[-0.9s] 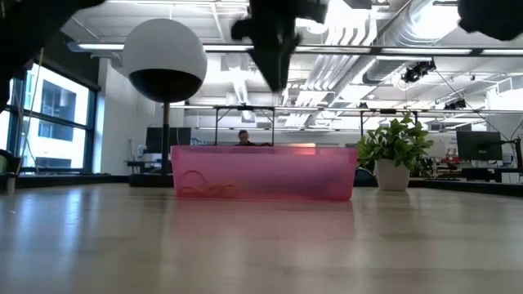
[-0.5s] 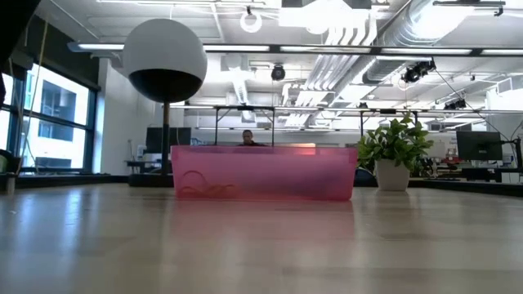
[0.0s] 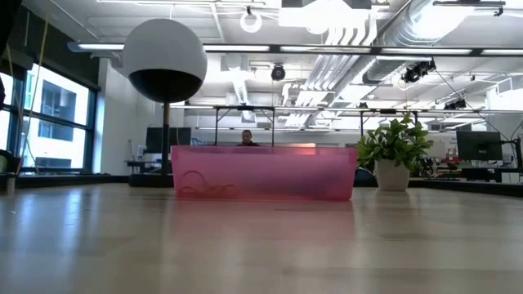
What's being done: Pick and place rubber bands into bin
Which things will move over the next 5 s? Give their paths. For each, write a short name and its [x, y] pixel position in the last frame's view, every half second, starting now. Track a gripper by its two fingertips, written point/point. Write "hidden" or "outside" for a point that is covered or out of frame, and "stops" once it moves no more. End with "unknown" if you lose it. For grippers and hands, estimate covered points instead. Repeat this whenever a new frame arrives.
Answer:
robot's left gripper: outside outside outside [137, 8]/outside [135, 15]/[124, 3] [137, 39]/[124, 27] [131, 53]/[114, 41] stops
robot's right gripper: outside outside outside/[435, 3] [456, 3]/[436, 27] [440, 28]/[420, 51] [425, 53]/[409, 72] [410, 93]/[401, 107] [396, 105]/[395, 114] [407, 107]/[399, 114] stops

